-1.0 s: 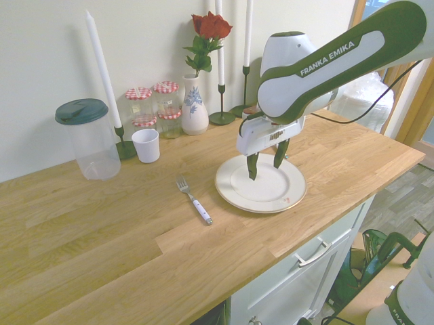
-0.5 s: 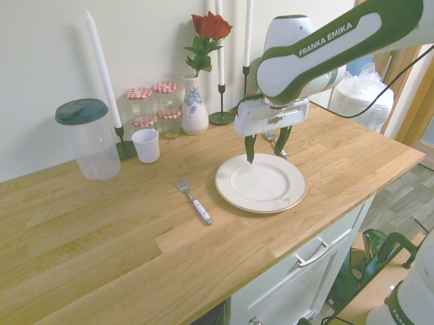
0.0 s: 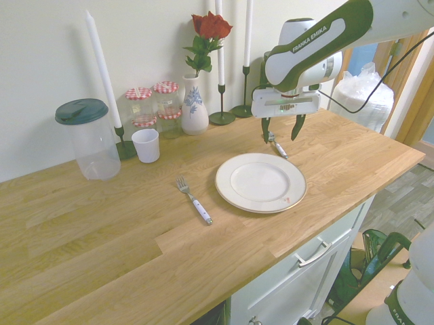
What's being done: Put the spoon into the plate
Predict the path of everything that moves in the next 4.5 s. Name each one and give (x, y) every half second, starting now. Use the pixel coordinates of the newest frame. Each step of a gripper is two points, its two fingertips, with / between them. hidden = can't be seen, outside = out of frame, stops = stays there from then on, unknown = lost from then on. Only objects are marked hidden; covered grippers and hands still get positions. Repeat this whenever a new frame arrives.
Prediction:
spoon with white handle: (276, 145) (276, 145) (276, 145) (276, 145) (276, 145) (274, 138) (264, 142) (252, 171) (249, 179) (251, 184)
robot gripper: (267, 143)/(292, 140) (271, 146)/(295, 143) (272, 149)/(289, 146) (274, 151)/(283, 149) (277, 152)/(283, 150) (275, 146)/(281, 144) (267, 151)/(274, 148) (257, 179)/(263, 176) (252, 187)/(258, 182) (248, 189)/(258, 183)

